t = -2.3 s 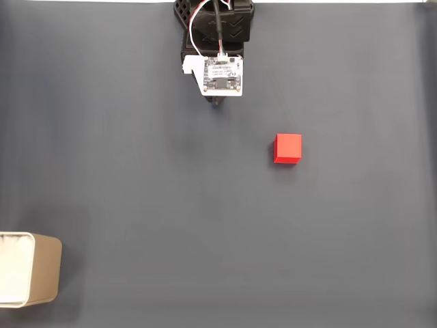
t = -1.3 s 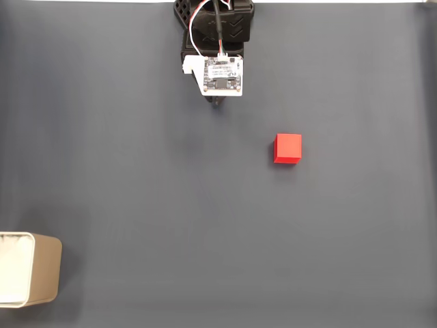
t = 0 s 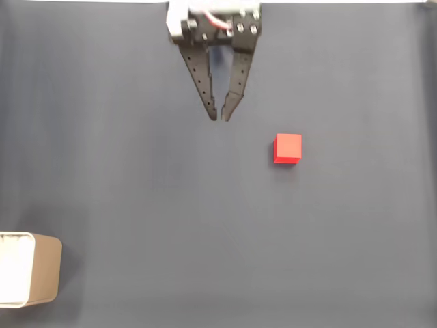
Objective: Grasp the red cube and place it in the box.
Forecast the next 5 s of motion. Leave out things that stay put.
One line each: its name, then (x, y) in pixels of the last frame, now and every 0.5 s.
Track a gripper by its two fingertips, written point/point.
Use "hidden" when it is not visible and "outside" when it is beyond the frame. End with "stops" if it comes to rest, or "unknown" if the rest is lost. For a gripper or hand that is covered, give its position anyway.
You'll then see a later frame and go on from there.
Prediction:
black gripper: (214, 120)/(225, 120) (240, 118)/(250, 118) (265, 116)/(274, 116) (283, 117)/(295, 114) (285, 123)/(311, 112) (282, 129)/(320, 110) (276, 137)/(320, 116) (272, 144)/(316, 123) (271, 147)/(314, 127) (270, 150)/(313, 131) (272, 152)/(313, 133)

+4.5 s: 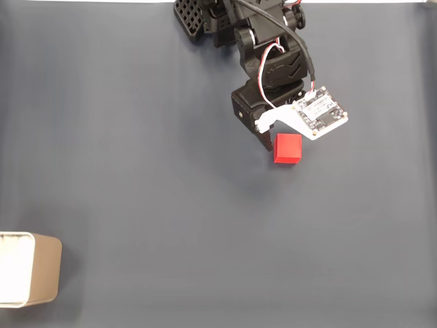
red cube: (287, 148) (287, 148) (287, 148) (290, 149) (294, 150) (300, 149) (304, 148) (306, 147) (308, 148) (302, 159) (295, 173)
black gripper: (270, 150)/(313, 131) (272, 152)/(313, 133) (273, 153)/(313, 135) (277, 154)/(316, 136) (281, 156)/(319, 137) (286, 154)/(322, 137) (290, 153)/(320, 138) (292, 152)/(318, 140) (293, 153)/(317, 142) (287, 163)/(313, 153) (279, 175)/(309, 167)

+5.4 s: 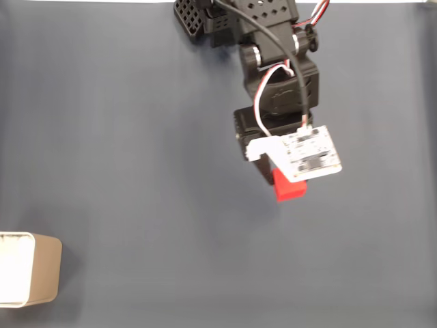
red cube: (290, 184) (241, 214) (187, 243) (114, 263) (62, 271) (36, 272) (10, 273) hidden hidden hidden hidden
black gripper: (272, 184)/(305, 178) (225, 214)/(260, 213) (171, 241)/(209, 247) (100, 255)/(137, 272) (50, 261)/(85, 283) (29, 262)/(55, 286) (8, 263)/(24, 289) outside outside outside outside

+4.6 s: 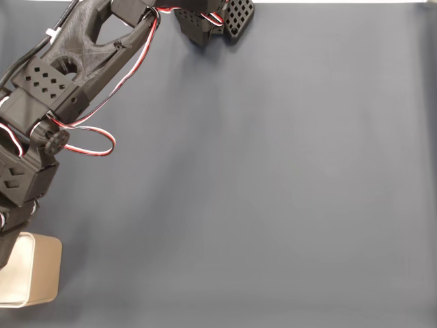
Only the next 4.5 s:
black gripper: outside outside (0, 251)/(56, 294) (0, 251)/(56, 295) (0, 251)/(51, 297) (29, 254)/(54, 276) (134, 221)/(145, 225) (202, 160)/(211, 162) (211, 116)/(217, 117) (212, 103)/(217, 104)

